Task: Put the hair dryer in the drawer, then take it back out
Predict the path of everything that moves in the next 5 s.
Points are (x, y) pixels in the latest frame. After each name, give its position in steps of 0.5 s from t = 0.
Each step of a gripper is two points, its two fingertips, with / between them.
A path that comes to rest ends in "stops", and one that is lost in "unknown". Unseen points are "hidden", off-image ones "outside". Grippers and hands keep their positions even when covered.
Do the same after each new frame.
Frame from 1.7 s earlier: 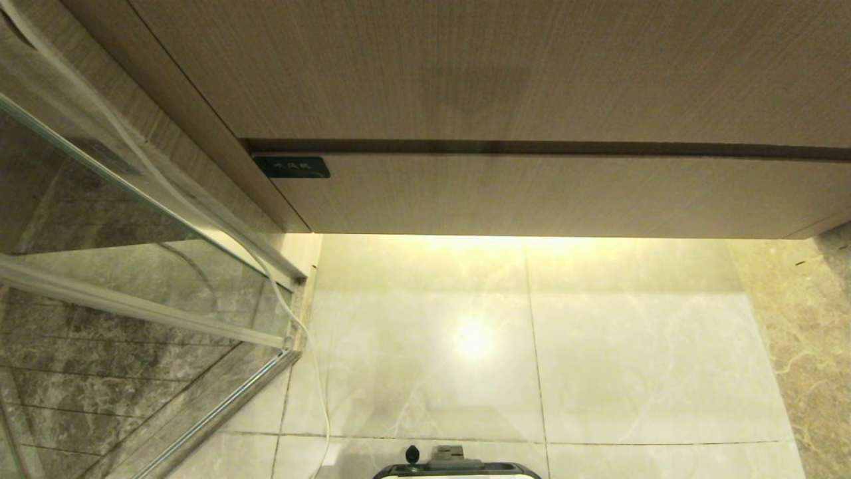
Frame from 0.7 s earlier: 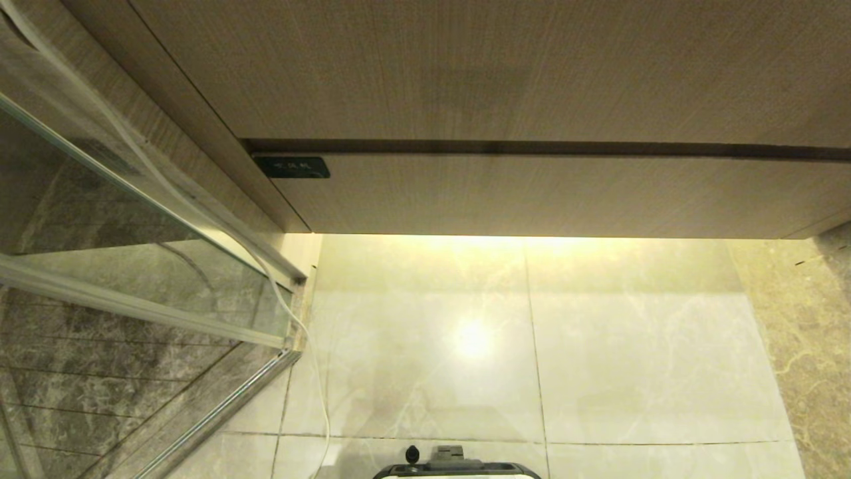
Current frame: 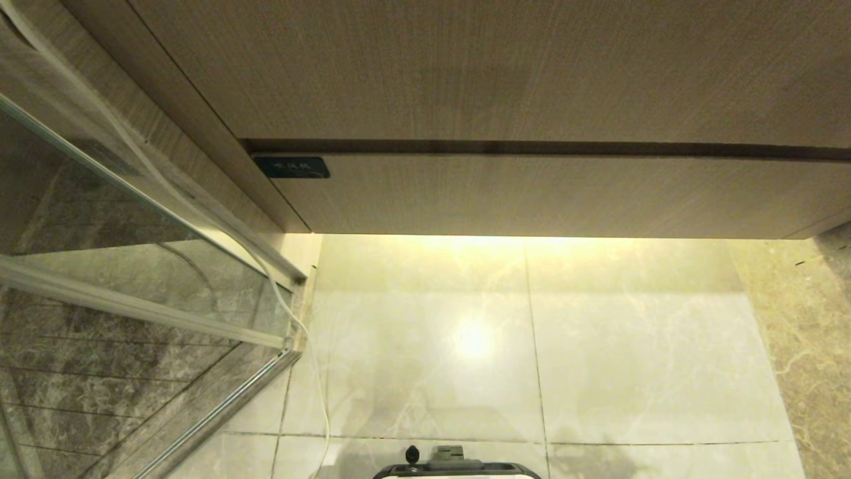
wooden drawer: (545, 192) (545, 192) (545, 192) (545, 192) (545, 192) (545, 192) (545, 192) (545, 196) (545, 218) (545, 245) (548, 261)
robot's right gripper: outside (740, 312)/(755, 230) (633, 259)/(655, 181) (616, 244)/(638, 170) (598, 243)/(618, 174) (590, 243)/(608, 175) (585, 229)/(607, 162) (586, 256)/(601, 192) (619, 306)/(636, 243) (663, 359)/(678, 289) (750, 464)/(762, 371)

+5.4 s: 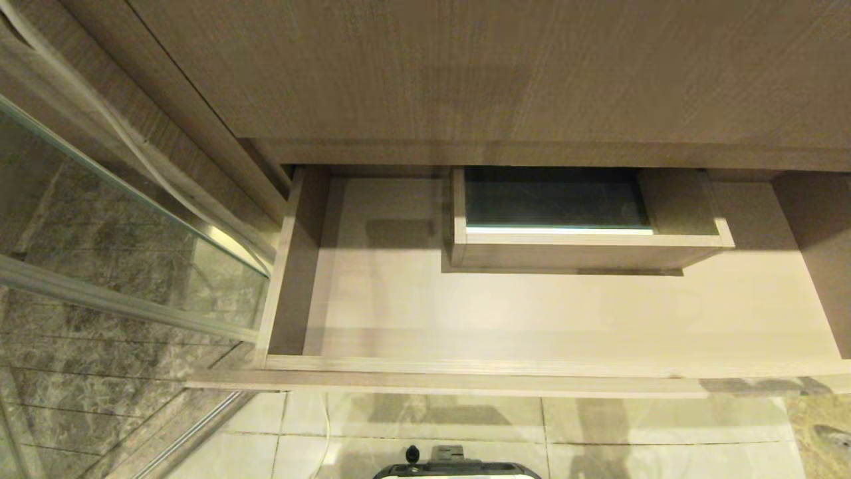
wooden drawer: (549, 281) (551, 300) (552, 310) (550, 316) (548, 322) (548, 331) (541, 336) (513, 336) (482, 335) (452, 334) (443, 341)
white hair dryer: hidden hidden hidden hidden hidden hidden (846, 21) (789, 18) (724, 14) (659, 10) (647, 13)
robot's right gripper: (782, 454)/(840, 371) outside outside outside outside stops

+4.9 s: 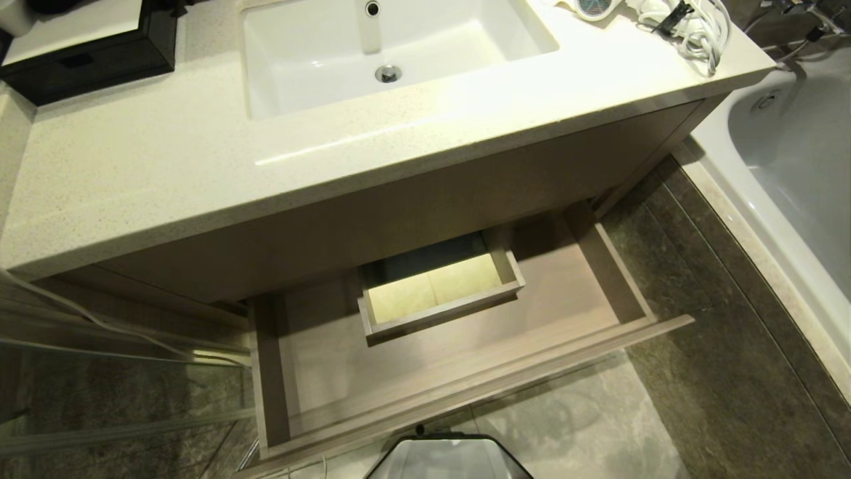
wooden drawer: (443, 334) (443, 359) (445, 382) (447, 399) (447, 402) (447, 402) (447, 402) (447, 402) (447, 402) (447, 402) (448, 410)
white hair dryer: (644, 9) (657, 23) (678, 52) (696, 82) (699, 88) (699, 88) (699, 88) (699, 88) (699, 88) (700, 89) (707, 101)
robot's right gripper: outside outside outside outside outside outside (815, 180)/outside (780, 191)/(812, 136) (765, 160)/(809, 110) (772, 151)/(791, 131) (782, 149)/(783, 148)

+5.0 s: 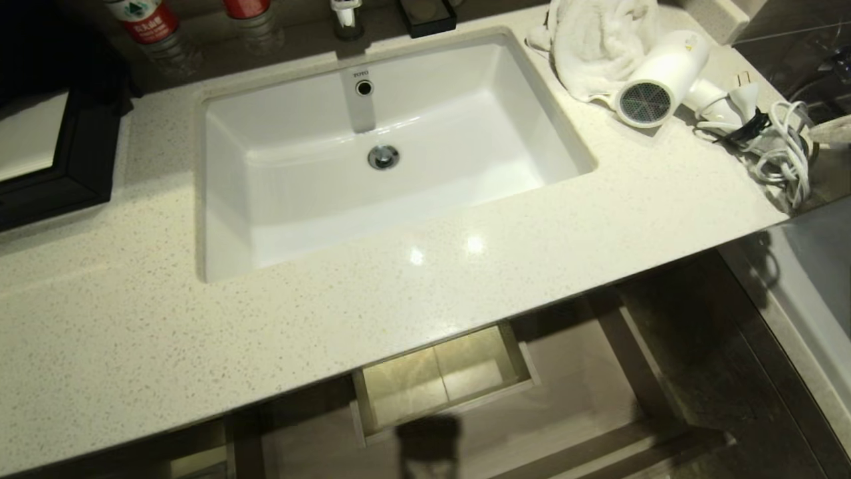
white hair dryer: (707, 101) (709, 104) (710, 105) (710, 105) (710, 105) (710, 105) (711, 106) (711, 105) (730, 100) (754, 89) (780, 74)
robot's right gripper: (782, 149)/(783, 148) (783, 149)/(784, 147) (773, 159)/(784, 140) (762, 169)/(783, 133) (748, 160)/(778, 115) (722, 171)/(750, 125) (693, 176)/(722, 133) (697, 168)/(711, 146) (719, 158)/(737, 139) (763, 150)/(791, 130) (804, 136)/(836, 113)

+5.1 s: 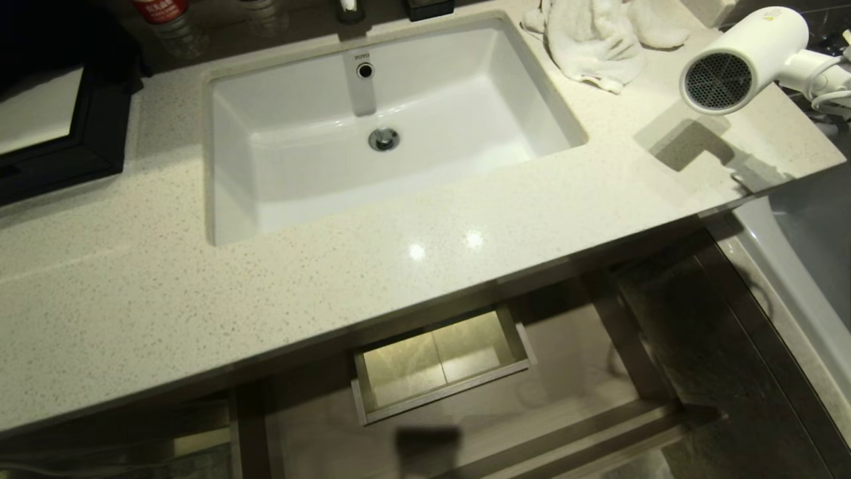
wooden drawer: (445, 397) (444, 375) (444, 351) (443, 321) (442, 301) (441, 286) (441, 276) (441, 270) (443, 276) (443, 289) (441, 298)
white hair dryer: (787, 71) (819, 67) (844, 71) (849, 78) (850, 94) (850, 112) (850, 127) (850, 140) (850, 151) (849, 161) (847, 167)
robot's right gripper: (816, 135)/(849, 111) outside outside outside outside outside outside outside outside outside outside

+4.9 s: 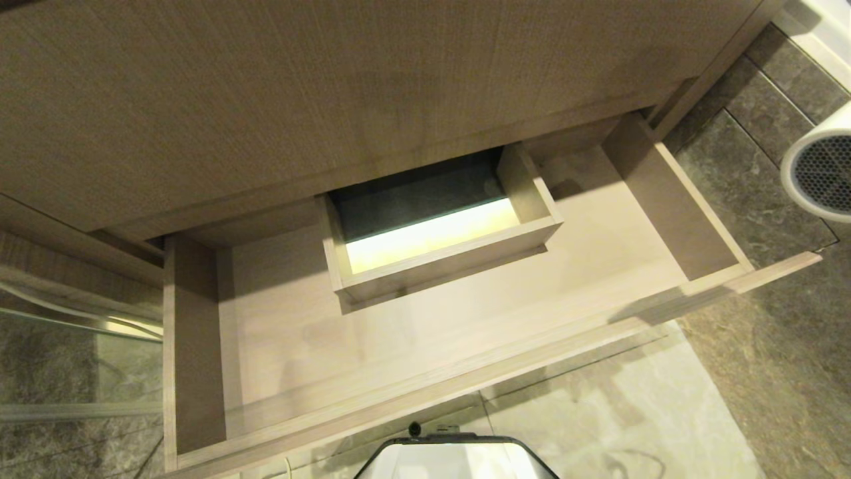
white hair dryer: (847, 166) (838, 174) (793, 173) (720, 161) (670, 168) (635, 177) (629, 187) (625, 194) (625, 194) (624, 192) (619, 183)
robot's right gripper: outside outside (836, 248)/outside (728, 197)/(753, 187) (659, 192)/(680, 181) (629, 213)/(655, 198) (671, 206)/(703, 193) (776, 351)/(778, 350) (811, 471)/(813, 470) (784, 381)/(786, 381) (764, 305)/(766, 305)

